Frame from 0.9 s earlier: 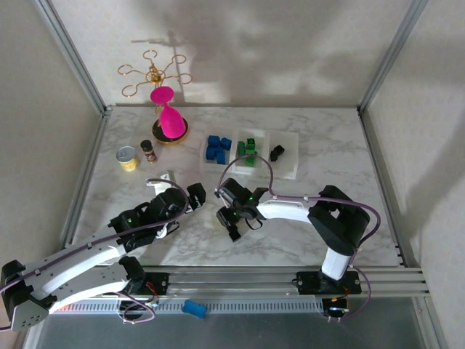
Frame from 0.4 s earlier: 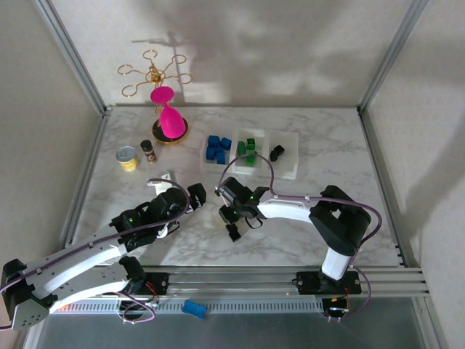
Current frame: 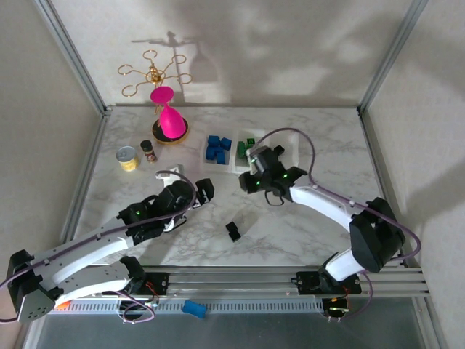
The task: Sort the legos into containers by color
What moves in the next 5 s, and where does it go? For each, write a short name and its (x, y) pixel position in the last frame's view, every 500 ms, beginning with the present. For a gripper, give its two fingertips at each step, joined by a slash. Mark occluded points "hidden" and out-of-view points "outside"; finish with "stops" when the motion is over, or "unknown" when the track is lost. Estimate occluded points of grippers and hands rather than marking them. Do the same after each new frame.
black lego brick: (231, 228) (231, 228) (231, 228) (231, 228) (231, 228) (231, 228) hidden hidden hidden (283, 157) hidden
robot's left gripper: (182, 190)/(207, 182) (204, 181)/(229, 175) (208, 179)/(233, 174) (196, 180)/(220, 174) (177, 194)/(201, 185) (173, 197)/(197, 187) (173, 197)/(197, 188) (175, 196)/(199, 187) (198, 181)/(223, 175) (211, 177)/(236, 172) (208, 174)/(233, 169)
robot's right gripper: (243, 182)/(248, 180) (281, 154)/(287, 155) (276, 149)/(286, 150) (251, 167)/(265, 165) (225, 211)/(241, 205) (223, 226)/(237, 220) (228, 228)/(238, 224) (231, 216)/(238, 214) (272, 163)/(280, 164) (276, 147)/(286, 149) (266, 146)/(280, 148)

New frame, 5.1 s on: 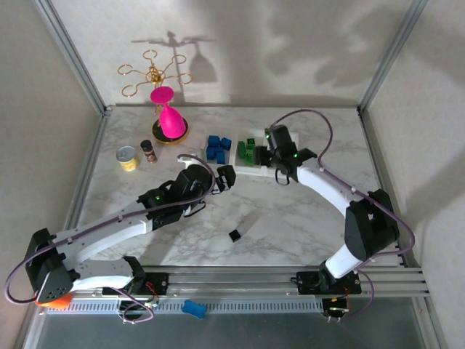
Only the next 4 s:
black lego brick: (235, 236) (235, 236) (235, 236) hidden hidden hidden hidden (276, 161) (276, 161)
robot's left gripper: (205, 174)/(230, 169) (178, 195)/(202, 186) (172, 199)/(195, 190) (172, 200)/(195, 190) (179, 194)/(203, 185) (195, 181)/(220, 174) (199, 175)/(224, 169) (156, 165)/(181, 153) (113, 186)/(136, 172)
robot's right gripper: (258, 155)/(272, 155) (231, 219)/(247, 211) (229, 240)/(243, 232) (233, 237)/(240, 233) (243, 204)/(251, 203) (273, 157)/(281, 157) (274, 148)/(285, 150) (308, 135)/(334, 144) (325, 172)/(348, 181)

